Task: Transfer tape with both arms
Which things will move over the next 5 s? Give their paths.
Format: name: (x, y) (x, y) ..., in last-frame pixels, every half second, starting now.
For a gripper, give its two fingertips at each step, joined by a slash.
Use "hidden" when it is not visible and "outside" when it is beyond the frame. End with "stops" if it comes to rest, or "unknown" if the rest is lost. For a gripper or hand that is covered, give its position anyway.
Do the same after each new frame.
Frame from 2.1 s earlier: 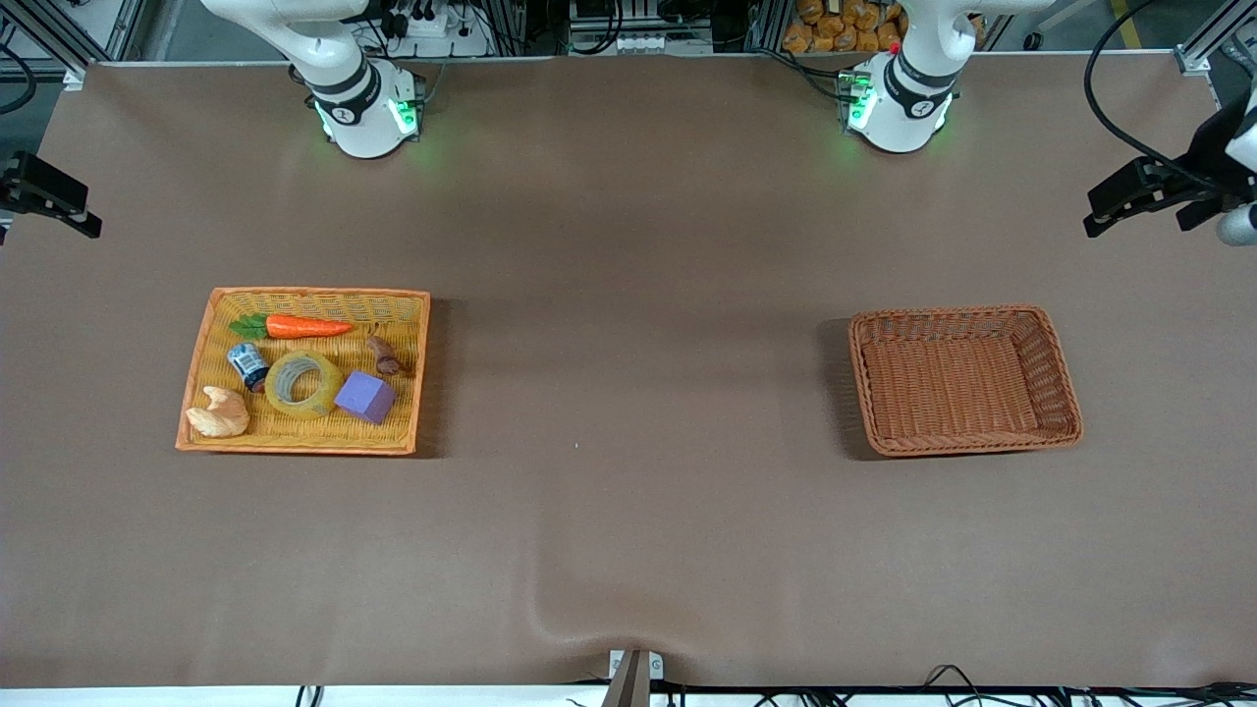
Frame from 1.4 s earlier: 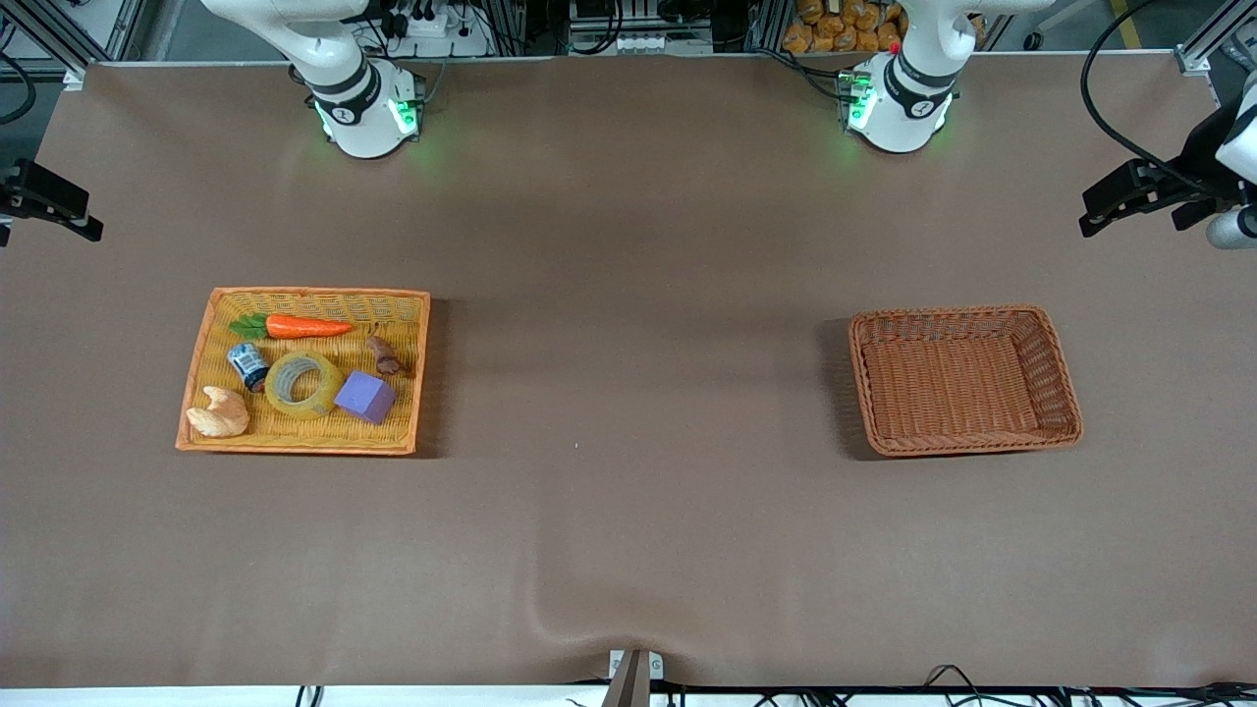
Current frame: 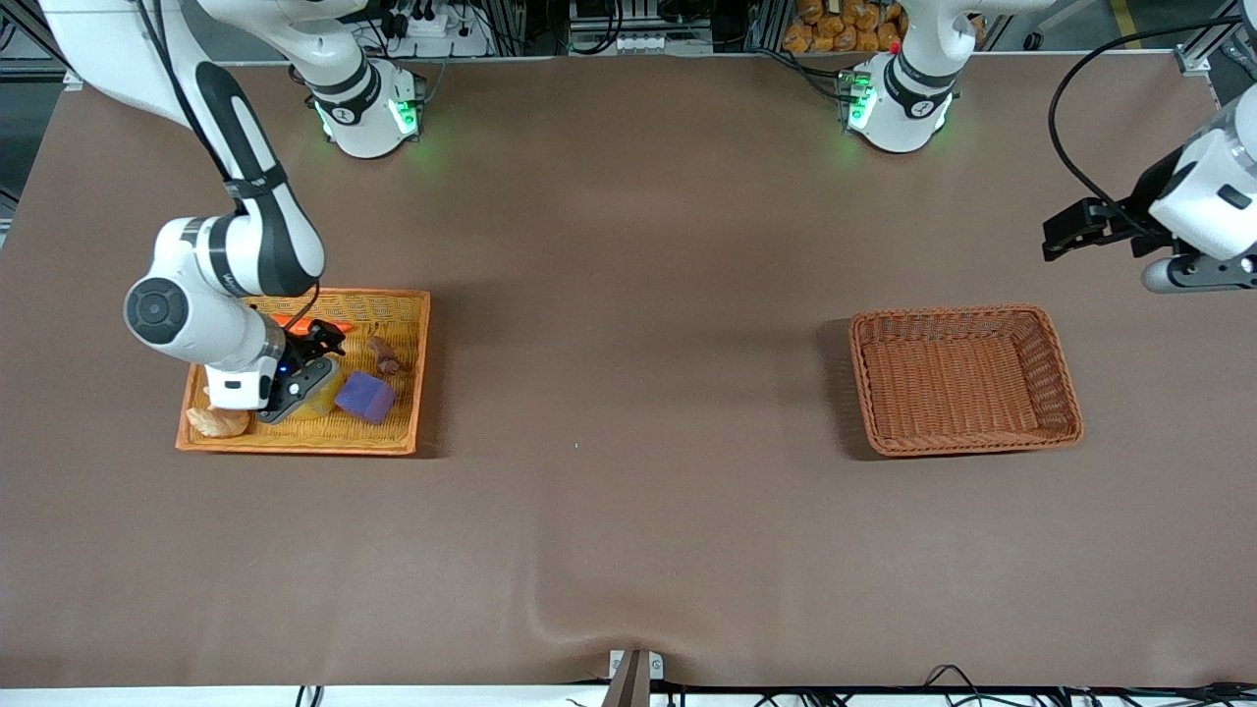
yellow tape roll: (302, 385) (302, 385) (286, 383) (270, 382) (358, 378) (514, 378) (615, 375) (632, 370) stops
robot's left gripper: (1050, 254)/(1131, 249) (1024, 255)/(1105, 254) (1016, 273)/(1094, 271) (1019, 276)/(1098, 274) (1021, 279)/(1099, 277) (1021, 280)/(1100, 278) (1022, 281)/(1101, 279) (1024, 281)/(1103, 281) (1014, 282)/(1093, 283) (976, 293)/(1052, 297) (844, 322)/(914, 325)
robot's right gripper: (293, 388)/(335, 353) (302, 397)/(337, 362) (312, 385)/(333, 364) (305, 373)/(314, 363) (342, 364)/(354, 354) (540, 355)/(553, 348) (643, 363)/(656, 360) (656, 363)/(668, 360) (652, 365)/(679, 357) (601, 386)/(660, 376) (420, 368)/(488, 367)

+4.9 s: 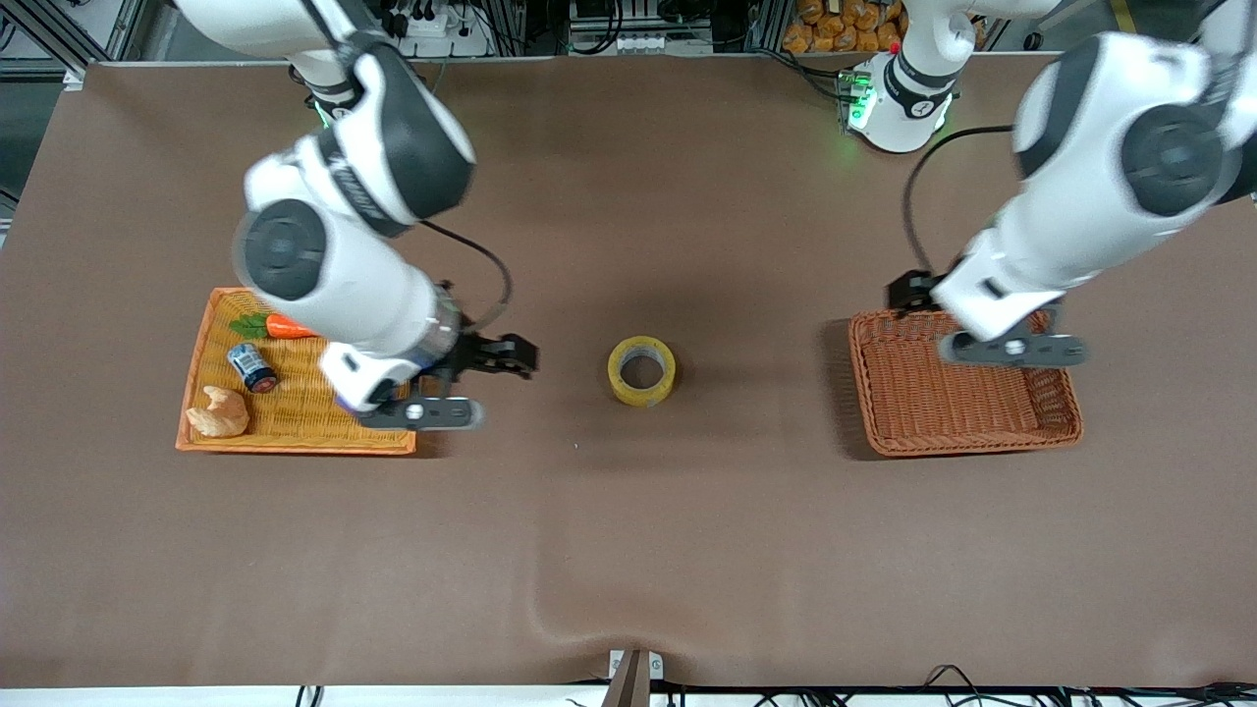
yellow tape roll: (640, 369) (640, 369) (640, 369) (640, 370) (637, 373) (635, 377) (744, 370) (864, 363) (978, 356) (977, 360) (973, 365)
robot's left gripper: (897, 313)/(969, 316) (745, 346)/(808, 347) (665, 373)/(720, 369) (643, 375)/(695, 372) (638, 368)/(685, 367) (656, 371)/(668, 370) (703, 384)/(716, 382) (843, 371)/(858, 368) (1010, 349)/(1025, 346) (1023, 358)/(1036, 357) (995, 361)/(1007, 360)
robot's right gripper: (459, 375)/(526, 372) (318, 331)/(391, 335) (152, 291)/(228, 291) (86, 255)/(165, 257) (54, 235)/(136, 237) (55, 245)/(138, 245) (58, 247)/(141, 246) (69, 250)/(151, 248) (78, 251)/(161, 248) (72, 260)/(154, 257) (48, 259)/(131, 259)

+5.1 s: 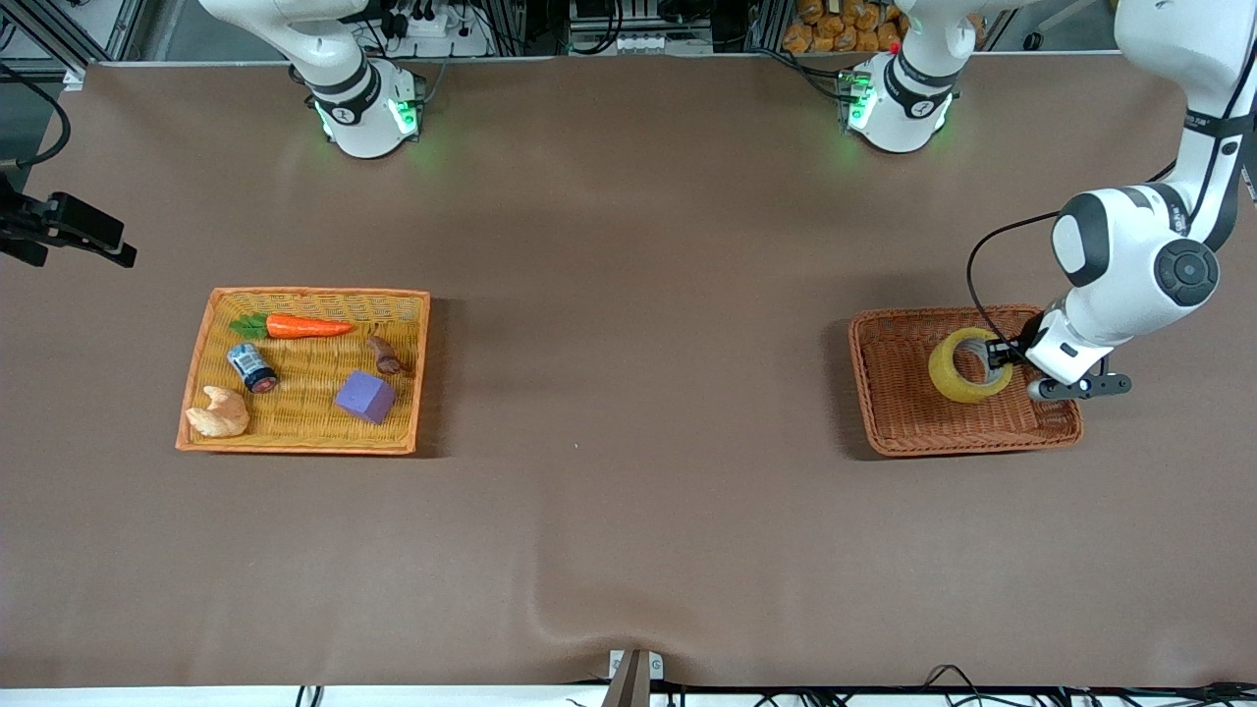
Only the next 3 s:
robot's left gripper: (993, 364)/(1005, 363) (986, 385)/(1019, 382) (1073, 347)/(1143, 347) (1108, 278)/(1191, 280) (1101, 218)/(1188, 221) (1088, 207)/(1172, 210) (1071, 215)/(1155, 219)

